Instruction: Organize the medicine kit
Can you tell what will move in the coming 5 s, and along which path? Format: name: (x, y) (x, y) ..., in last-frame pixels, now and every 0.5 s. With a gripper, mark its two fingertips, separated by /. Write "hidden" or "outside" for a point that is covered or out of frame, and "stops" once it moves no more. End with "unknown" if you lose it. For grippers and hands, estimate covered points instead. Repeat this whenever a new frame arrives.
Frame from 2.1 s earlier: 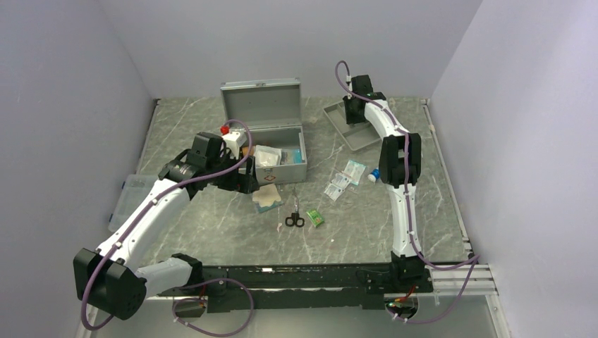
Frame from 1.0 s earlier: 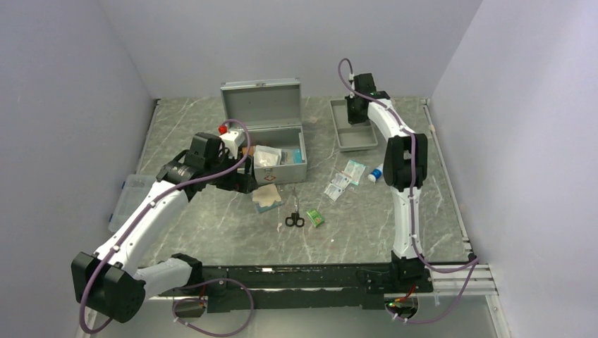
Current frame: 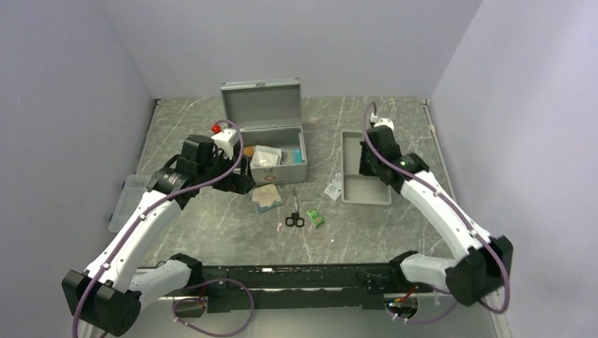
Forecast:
grey divided tray: (365, 168) (374, 204) (376, 222) stops
robot's right gripper: (364, 165)/(364, 165) (374, 202)/(374, 202) (379, 222)/(379, 222) (379, 220)/(379, 220) (374, 208)/(382, 214) (369, 174)/(381, 182) (339, 176)/(352, 181) (332, 185)/(342, 189) (334, 186)/(337, 187) (333, 185)/(333, 185) (348, 181)/(348, 181)

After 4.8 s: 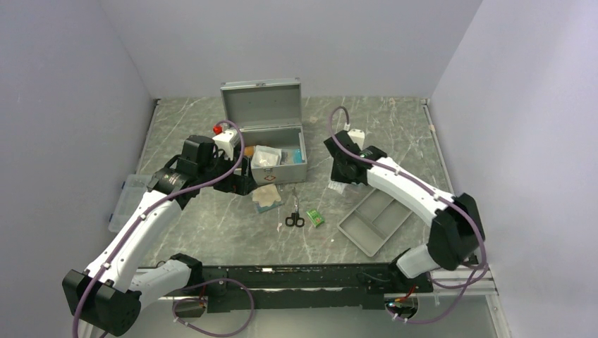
white printed sachet: (339, 181) (352, 199) (361, 211) (350, 196) (355, 211) (362, 227) stops
robot's right gripper: (340, 177)/(340, 177) (360, 200)/(360, 200) (360, 205)/(360, 205) (349, 191)/(349, 191) (356, 210)/(356, 210) (365, 227)/(365, 227) (367, 231)/(367, 231) (363, 231)/(363, 231) (360, 234)/(360, 234) (358, 230)/(364, 220) (345, 193)/(370, 176)

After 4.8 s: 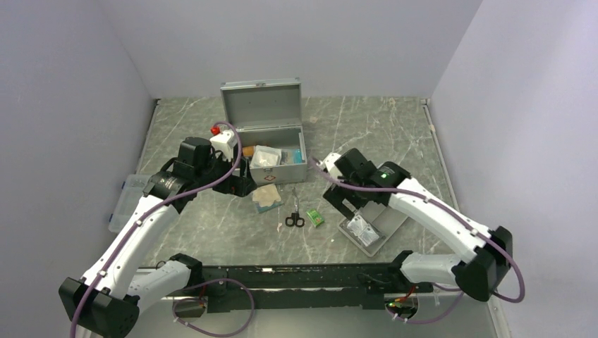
robot's left gripper: (232, 179)/(256, 186) (255, 193)/(277, 206) (268, 201)/(290, 213) (265, 197)/(287, 210) (264, 200)/(286, 212) stops
robot's right gripper: (346, 210)/(364, 188) (350, 188)/(380, 182) (367, 214)/(386, 218) (370, 228)/(370, 228) (368, 235)/(368, 235) (367, 223)/(367, 223) (364, 215)/(364, 215) (360, 225)/(360, 225) (359, 199)/(367, 203) (373, 176)/(390, 185) (375, 168)/(390, 179)

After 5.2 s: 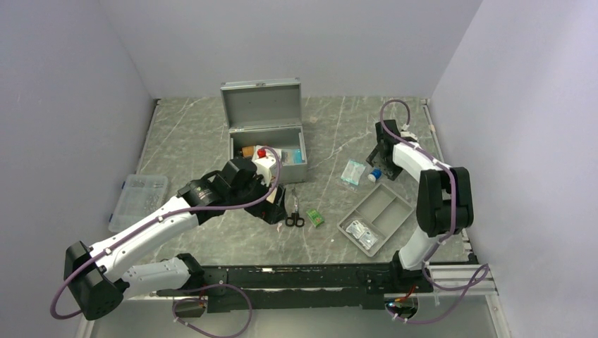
blue and white bottle: (377, 173) (380, 166) (382, 160) (380, 174) (371, 198) (370, 206) stops
robot's left gripper: (265, 203)/(287, 216) (265, 203)/(287, 216) (266, 204)/(287, 216) (267, 204)/(288, 217) (267, 204)/(288, 217) (268, 205)/(289, 217) (268, 205)/(289, 217) (268, 205)/(289, 217) (265, 203)/(286, 215) (244, 196)/(270, 207) (231, 192)/(258, 204)
robot's right gripper: (375, 166)/(389, 176) (378, 169)/(383, 172) (384, 161)/(385, 161) (383, 169)/(384, 169) (376, 195)/(377, 195) (373, 202)/(376, 204) (375, 200)/(380, 204) (375, 184)/(391, 195) (347, 166)/(368, 171) (306, 201)/(327, 194) (301, 220)/(319, 209)

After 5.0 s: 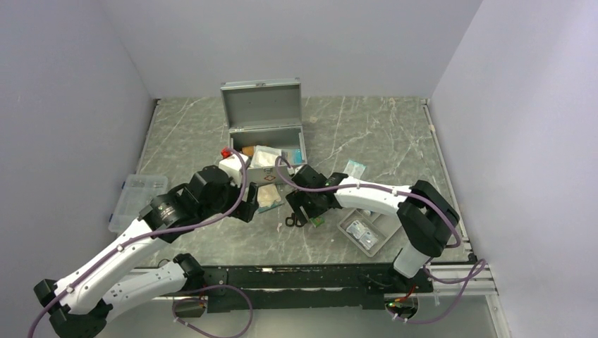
small green box: (316, 218) hidden hidden hidden hidden hidden hidden (382, 222) stops
robot's left gripper: (231, 192)/(258, 204) (230, 192)/(256, 204) (229, 191)/(256, 202) (231, 192)/(257, 203) (232, 193)/(257, 204) (233, 195)/(258, 206) (234, 195)/(258, 207) (234, 195)/(258, 207) (233, 195)/(258, 206) (226, 191)/(253, 200) (220, 188)/(247, 196)
robot's right gripper: (301, 220)/(319, 209) (308, 222)/(323, 214) (312, 219)/(318, 216) (324, 201)/(331, 200) (373, 214)/(380, 217) (386, 216)/(391, 220) (384, 220)/(390, 226) (383, 209)/(395, 221) (374, 177)/(389, 185) (312, 189)/(328, 189) (286, 205)/(301, 202)

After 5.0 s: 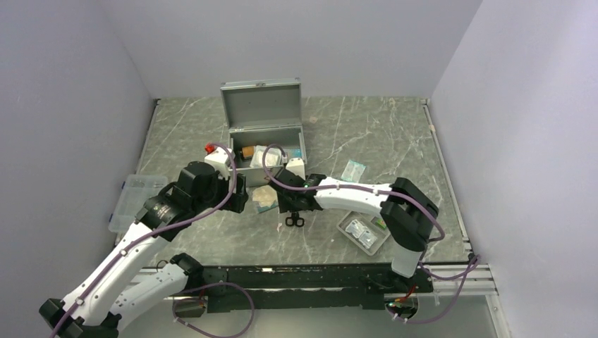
black-handled scissors: (295, 213) (295, 213) (295, 213) hidden hidden hidden hidden (312, 226) stops
robot's right gripper: (285, 206)/(300, 203) (284, 217)/(297, 215) (289, 219)/(297, 219) (292, 222)/(298, 222) (294, 221)/(296, 221) (298, 223)/(301, 223) (308, 221)/(310, 221) (305, 218)/(318, 216) (302, 222)/(317, 221) (303, 226)/(319, 226) (305, 228)/(321, 229)

